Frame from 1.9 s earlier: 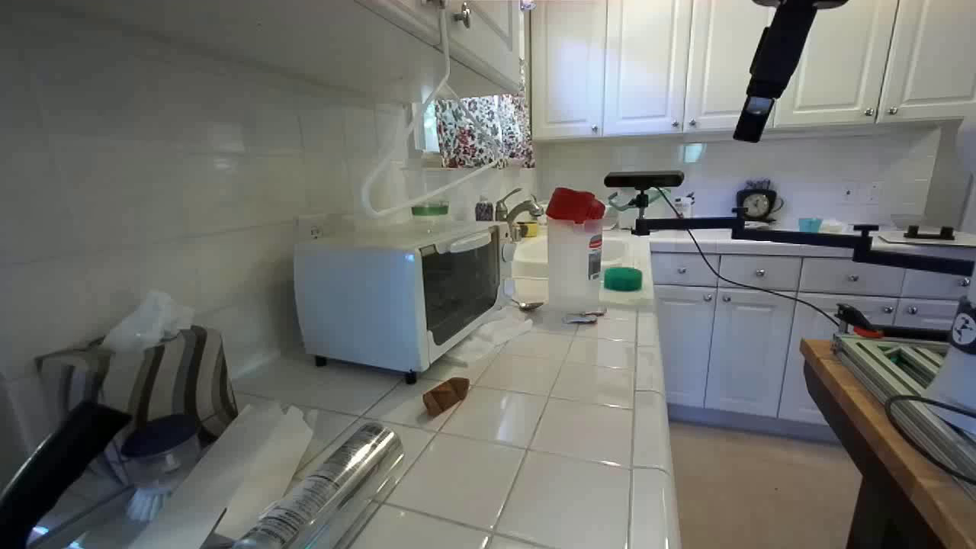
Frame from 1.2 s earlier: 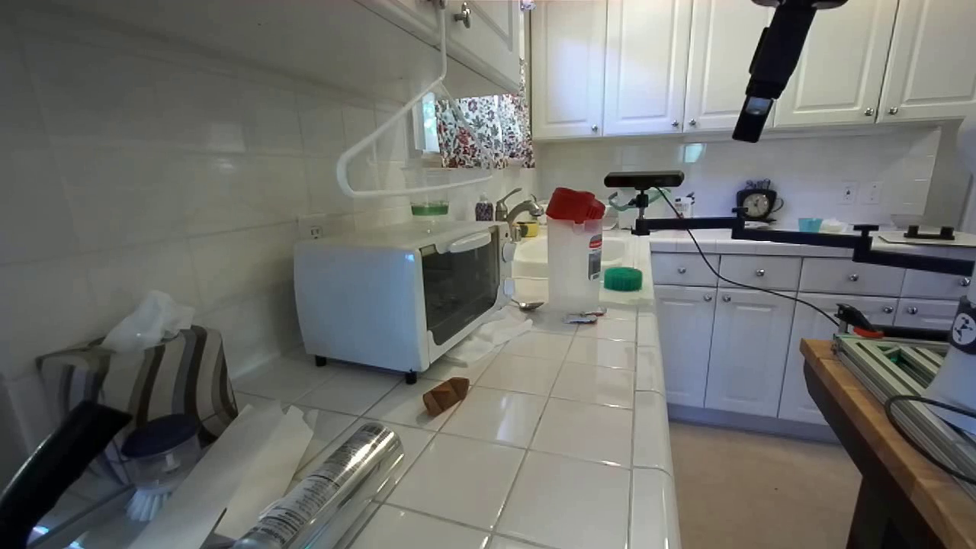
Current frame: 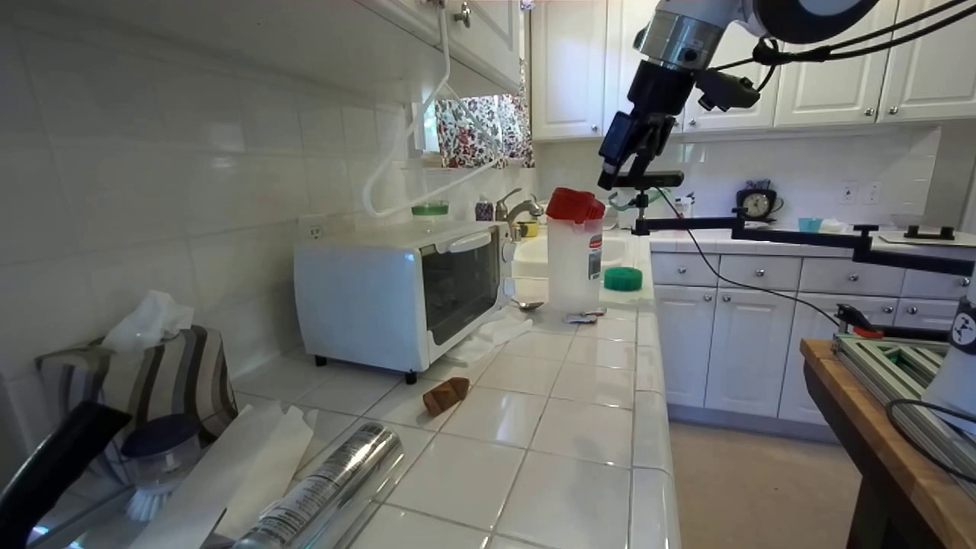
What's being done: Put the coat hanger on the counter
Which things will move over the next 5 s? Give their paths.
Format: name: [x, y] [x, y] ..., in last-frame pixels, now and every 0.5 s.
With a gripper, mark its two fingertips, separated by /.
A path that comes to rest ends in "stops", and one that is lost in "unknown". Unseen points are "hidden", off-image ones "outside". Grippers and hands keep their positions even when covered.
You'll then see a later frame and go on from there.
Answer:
white plastic coat hanger: [432, 134] [424, 133] [425, 134] [409, 129] [421, 133] [422, 133] [415, 131] [409, 130] [409, 130] [412, 131] [429, 134]
gripper: [630, 180]/[605, 187] [626, 174]/[598, 180] [595, 173]/[566, 173] [580, 168]/[554, 172] [546, 166]/[531, 171] [528, 197]/[528, 213] [526, 194]/[527, 211] [522, 188]/[529, 210] [510, 185]/[523, 212] [503, 169]/[512, 195] [500, 160]/[508, 186]

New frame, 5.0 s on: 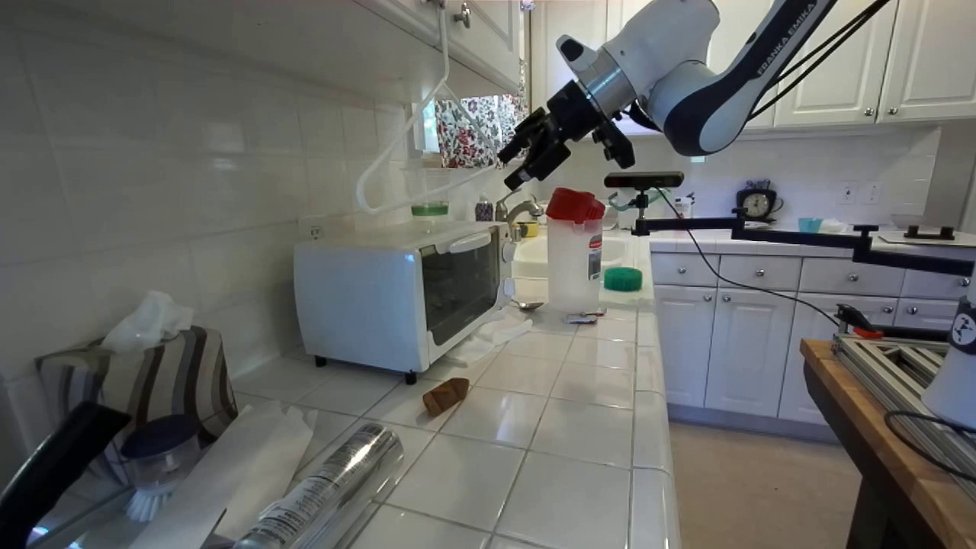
white plastic coat hanger: [429, 134] [406, 128] [429, 134] [420, 133] [416, 132] [416, 131] [412, 131] [418, 132] [381, 125] [387, 105] [392, 86]
gripper: [500, 160]/[508, 186] [500, 149]/[506, 174] [498, 153]/[505, 179] [500, 142]/[504, 167] [497, 166]/[502, 191] [491, 162]/[494, 187] [486, 172]/[488, 196] [480, 168]/[480, 191] [474, 177]/[474, 191] [471, 183]/[471, 185] [467, 179]/[467, 181]

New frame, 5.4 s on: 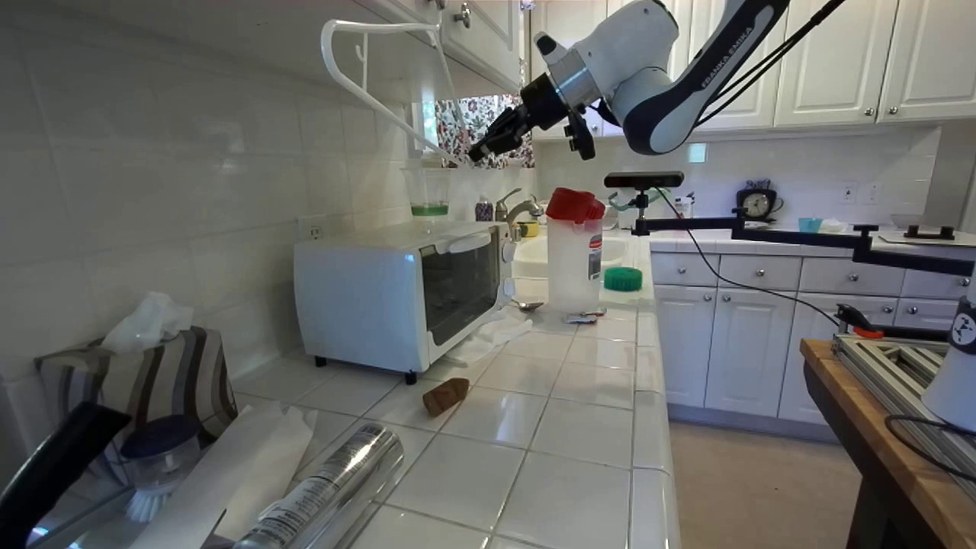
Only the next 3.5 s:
white plastic coat hanger: [396, 70] [409, 81] [422, 92] [437, 119] [447, 199] [442, 290] [432, 344] [424, 387]
silver spray can: [319, 494] [319, 494] [319, 494] [319, 494] [319, 494] [324, 496] [338, 500] [349, 503]
gripper: [471, 156]/[471, 158] [497, 154]/[497, 157] [517, 152]/[517, 155] [531, 149]/[531, 151] [553, 181]/[553, 183] [589, 251]/[590, 253] [612, 270]/[612, 272] [598, 247]/[600, 252]

